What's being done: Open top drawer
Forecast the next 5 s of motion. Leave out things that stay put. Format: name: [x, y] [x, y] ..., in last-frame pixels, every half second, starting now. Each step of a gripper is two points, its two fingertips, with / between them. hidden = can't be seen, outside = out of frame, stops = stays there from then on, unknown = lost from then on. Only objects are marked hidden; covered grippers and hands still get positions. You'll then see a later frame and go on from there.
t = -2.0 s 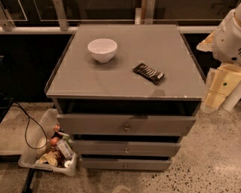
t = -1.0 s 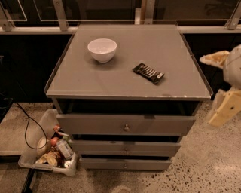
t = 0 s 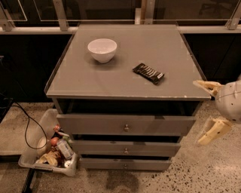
robot gripper with yellow fingers: [194, 83]/[198, 143] [183, 93]/[186, 150] [172, 104]/[175, 157] [164, 111]/[167, 161] [163, 110]/[166, 159] [165, 107]/[165, 154] [166, 107]/[164, 152] [163, 105]/[160, 148] [160, 104]/[157, 146] [158, 109]/[155, 136] [156, 112]/[154, 126]

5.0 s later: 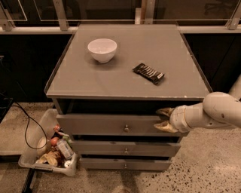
gray wooden drawer: [127, 109] [126, 111] [125, 113] [126, 113] [126, 113] [126, 114] [125, 114] [126, 115] [126, 116] [126, 117] [126, 118]
robot gripper with yellow fingers: [156, 112]/[154, 126] [157, 116]/[155, 128] [156, 119]/[156, 129] [157, 119]/[157, 129] [157, 119]/[156, 135] [159, 118]/[155, 143] [162, 117]/[155, 149] [162, 119]/[158, 139] [161, 121]/[159, 135] [160, 123]/[159, 135] [159, 124]/[158, 136]

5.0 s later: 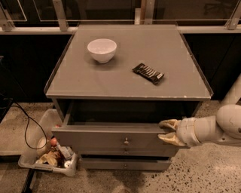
gray wooden drawer: [126, 118] [126, 119] [126, 119] [126, 122] [126, 124] [126, 127] [125, 130] [125, 130] [125, 130] [125, 135] [124, 140]
robot gripper with yellow fingers: [159, 124]/[158, 136] [159, 125]/[157, 143] [159, 125]/[157, 150] [159, 129]/[158, 149] [160, 133]/[159, 149] [160, 137]/[160, 150] [160, 141]/[160, 155] [160, 141]/[161, 155] [160, 142]/[161, 155] [162, 146]/[162, 169] [165, 155]/[165, 170]

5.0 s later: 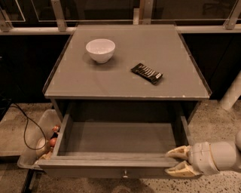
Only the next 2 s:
gray wooden drawer: [124, 140] [125, 143] [125, 146] stops
robot gripper with yellow fingers: [165, 155]/[165, 170] [167, 159]/[168, 175] [169, 163]/[169, 179] [169, 162]/[169, 180] [170, 158]/[169, 184]

